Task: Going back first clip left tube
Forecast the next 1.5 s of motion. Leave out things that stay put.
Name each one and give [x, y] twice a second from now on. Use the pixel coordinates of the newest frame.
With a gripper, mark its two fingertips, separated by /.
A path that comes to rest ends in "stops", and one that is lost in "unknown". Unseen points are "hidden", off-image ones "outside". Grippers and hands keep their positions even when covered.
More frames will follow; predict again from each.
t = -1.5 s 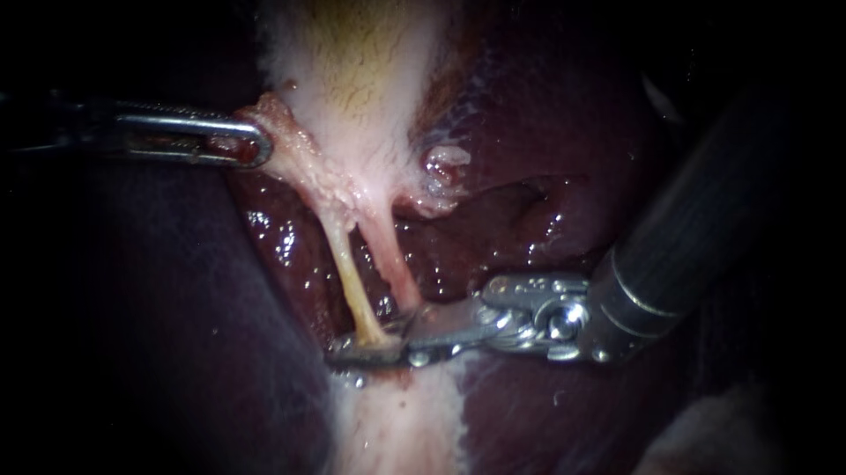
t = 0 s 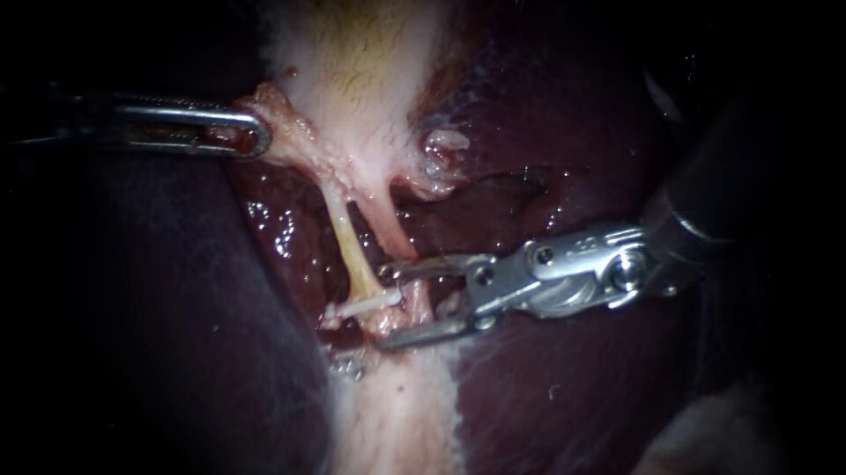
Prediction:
white surgical clip: [364, 306] [362, 306] [371, 311] [381, 315]
pale gallbladder with two tubes: [353, 127] [354, 127] [361, 133] [379, 139]
left gripper: [270, 133]/[262, 146] [269, 134]/[261, 148] [283, 147]/[274, 160] [314, 151]/[305, 166]
right gripper: [381, 272]/[374, 343] [461, 252]/[460, 332] [495, 240]/[496, 324] [503, 237]/[505, 323]

